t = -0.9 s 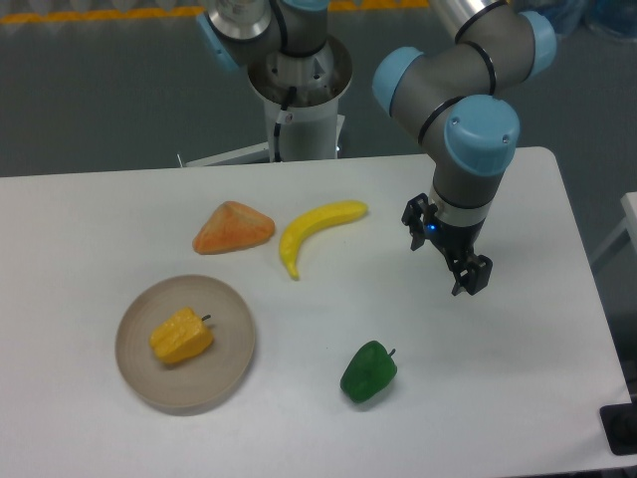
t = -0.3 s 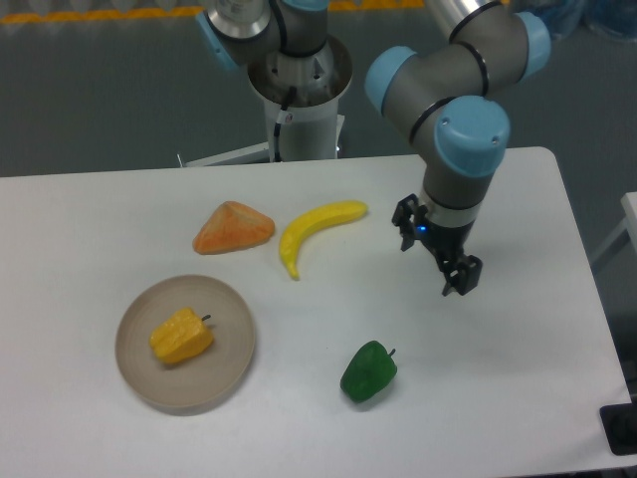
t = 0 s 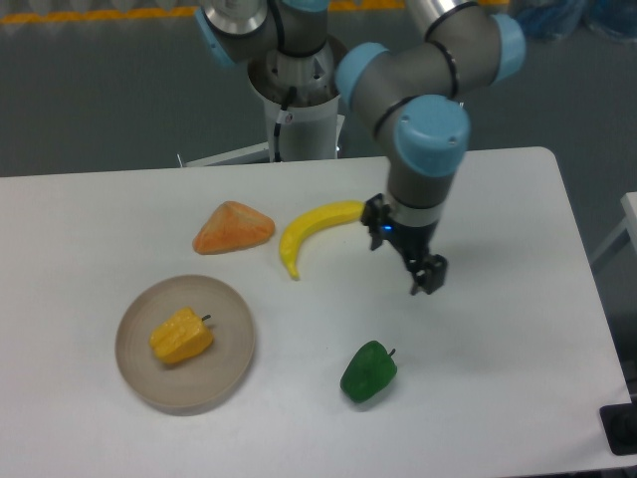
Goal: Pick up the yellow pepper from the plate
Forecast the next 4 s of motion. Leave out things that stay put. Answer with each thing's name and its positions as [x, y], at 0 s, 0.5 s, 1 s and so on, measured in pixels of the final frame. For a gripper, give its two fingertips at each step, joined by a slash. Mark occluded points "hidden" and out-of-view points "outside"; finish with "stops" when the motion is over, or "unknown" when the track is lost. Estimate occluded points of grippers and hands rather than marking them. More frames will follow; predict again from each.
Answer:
yellow pepper: [181, 337] [181, 337] [181, 337] [181, 337] [191, 334] [238, 321] [285, 309] [381, 278] [413, 263]
gripper: [417, 288]/[379, 248] [318, 297]/[280, 258] [226, 329]/[189, 294] [203, 339]/[168, 305] [206, 351]/[171, 319] [191, 338]/[185, 333] [280, 314]/[273, 308] [393, 280]/[387, 275] [425, 262]/[420, 255]

